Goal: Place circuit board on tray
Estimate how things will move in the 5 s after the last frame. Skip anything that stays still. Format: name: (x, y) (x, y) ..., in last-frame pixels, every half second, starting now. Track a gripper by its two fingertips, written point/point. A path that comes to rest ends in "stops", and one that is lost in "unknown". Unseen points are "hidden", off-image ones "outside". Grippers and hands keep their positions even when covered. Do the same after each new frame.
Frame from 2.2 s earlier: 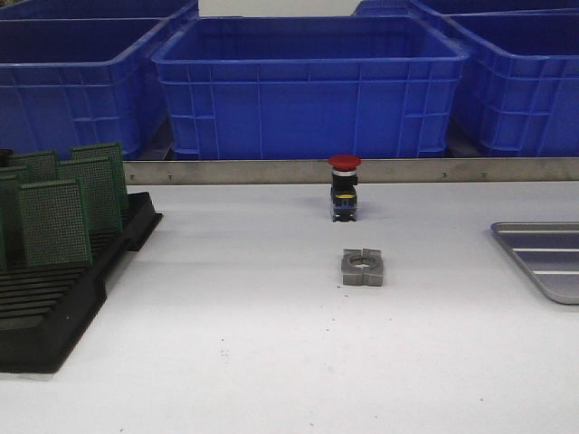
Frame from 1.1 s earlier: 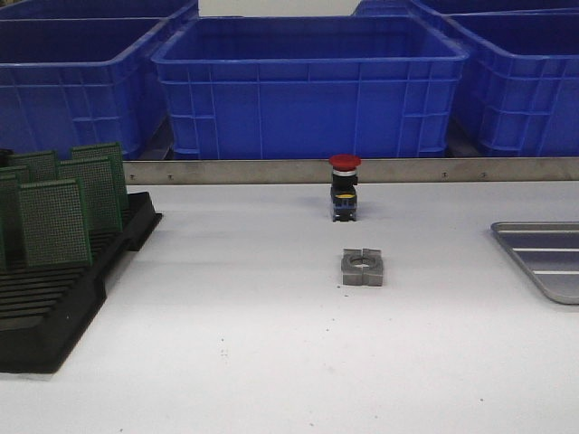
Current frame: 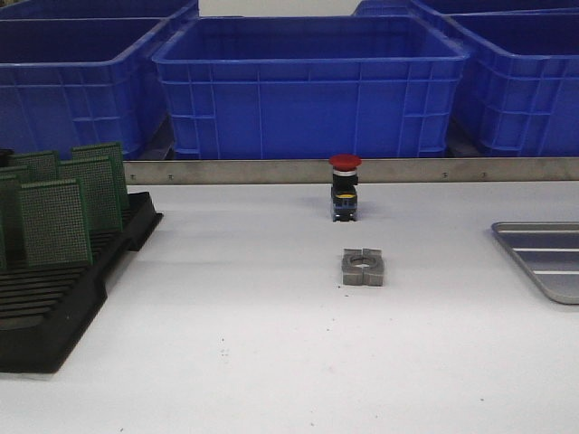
green perforated circuit board: (55, 223) (55, 223) (55, 223) (53, 223) (50, 223) (73, 175) (151, 88) (253, 88) (254, 87) (259, 84) (259, 83)
robot's left gripper: outside outside (25, 126)/outside (42, 193)/(16, 214) (33, 210)/(31, 212) (50, 168)/(49, 169) (139, 66)/(139, 66) (233, 73)/(233, 74) (233, 73)/(233, 74) (237, 70)/(237, 70) (237, 70)/(237, 70)

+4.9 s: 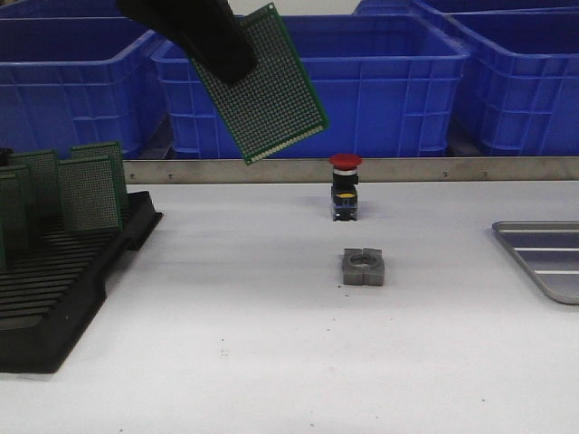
green perforated circuit board: (259, 83) (259, 83) (259, 83) (261, 84) (270, 90) (406, 97) (544, 186) (568, 240) (564, 256) stops
robot's left gripper: (237, 70)/(237, 70) (238, 69)/(238, 70) (238, 69)/(238, 70) (238, 69)/(238, 70) (245, 62)/(231, 76) (246, 62)/(232, 76) (246, 62)/(231, 76) (246, 62)/(231, 76) (246, 62)/(231, 76) (220, 76)/(201, 96) (74, 78)/(57, 105)
robot's right gripper: outside (461, 22)/(475, 39) (323, 78)/(337, 87) (295, 97)/(298, 98) (296, 99)/(297, 99) (458, 90)/(458, 90) outside outside (570, 223)/outside (572, 201)/outside (572, 201)/outside

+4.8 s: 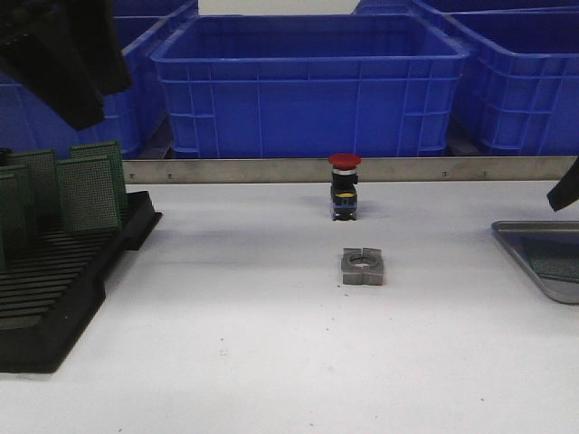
green perforated circuit board: (90, 195) (90, 195) (90, 195) (83, 196) (97, 118) (240, 35) (313, 45) (328, 67) stops
robot's left gripper: (115, 88)/(91, 113) (69, 109)/(56, 138) (81, 161)/(70, 190) (77, 178)/(75, 183) (85, 107)/(85, 107) outside (308, 46)/(308, 46) (308, 54)/(308, 55) stops
robot's right gripper: (572, 201)/outside (572, 201)/outside (572, 201)/outside (571, 201)/outside (571, 201)/outside (571, 201)/outside (569, 196)/outside (522, 59)/(535, 84) outside/(464, 19) (394, 31)/(396, 50) (355, 86)/(357, 95)

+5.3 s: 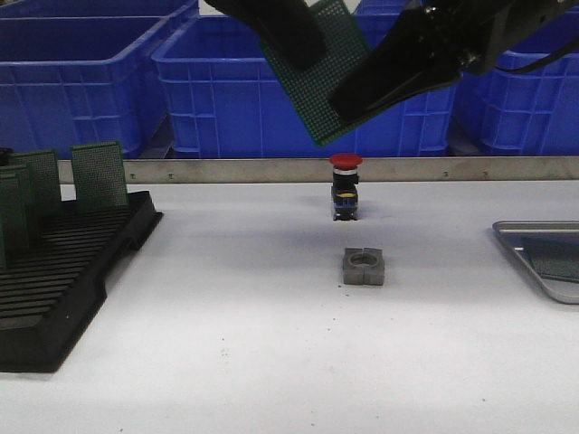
green perforated circuit board: (327, 69) (344, 77) (503, 59) (539, 130) (561, 176) (577, 214) (575, 220) (551, 250) stops
robot's left gripper: (309, 54)/(310, 55) (309, 50)/(310, 62) (309, 50)/(310, 62) (309, 50)/(310, 62) (309, 50)/(310, 62) (309, 50)/(310, 62) (309, 50)/(310, 62) (309, 50)/(310, 62) (307, 26)/(319, 32) outside outside
robot's right gripper: (355, 95)/(355, 95) (371, 100)/(371, 100) (528, 80)/(529, 80) (560, 146)/(560, 146) (559, 216)/(560, 216) outside outside (575, 214)/outside outside (537, 27)/outside outside

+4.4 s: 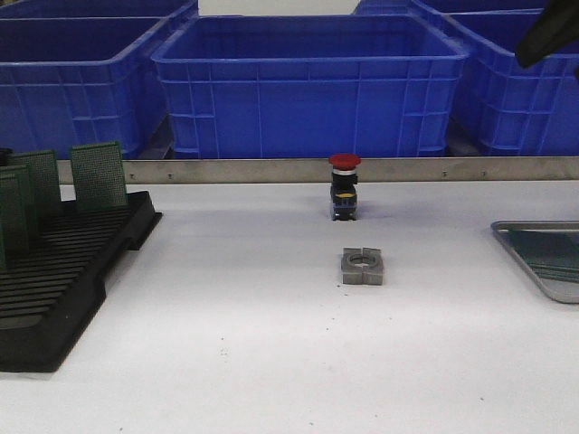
robot's right gripper: (545, 52)/outside outside outside outside outside stops

